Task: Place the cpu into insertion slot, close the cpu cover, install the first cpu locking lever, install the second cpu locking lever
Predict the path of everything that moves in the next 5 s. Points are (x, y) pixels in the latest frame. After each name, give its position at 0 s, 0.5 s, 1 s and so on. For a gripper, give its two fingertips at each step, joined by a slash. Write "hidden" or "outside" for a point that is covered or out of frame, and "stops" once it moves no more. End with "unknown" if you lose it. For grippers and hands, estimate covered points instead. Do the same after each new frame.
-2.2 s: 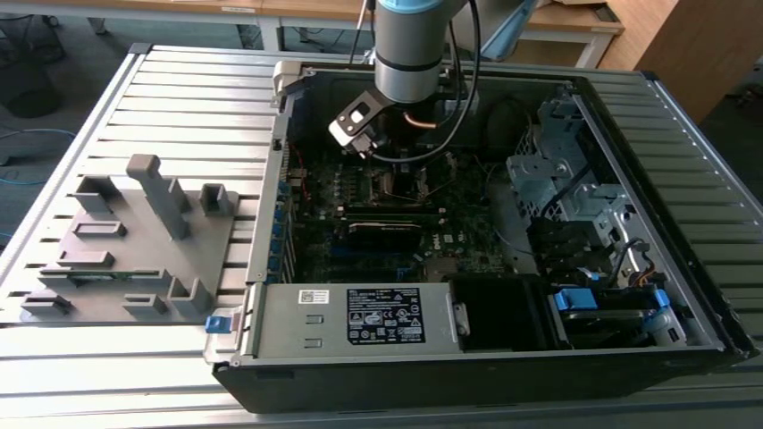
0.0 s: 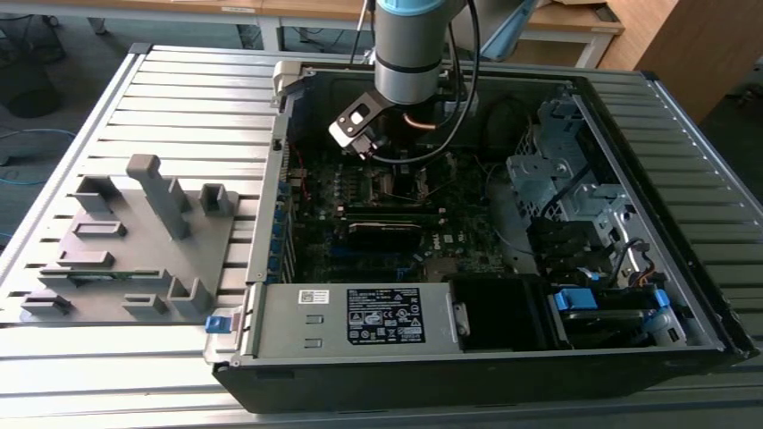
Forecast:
gripper: (401, 199)/(399, 178) (401, 199)/(399, 178) (401, 199)/(399, 178) (401, 200)/(399, 176) (401, 200)/(399, 176) (401, 198)/(399, 173) (402, 194)/(400, 169) (402, 193)/(400, 168) (402, 192)/(400, 171) (401, 188)/(400, 176) (401, 182)/(401, 181)

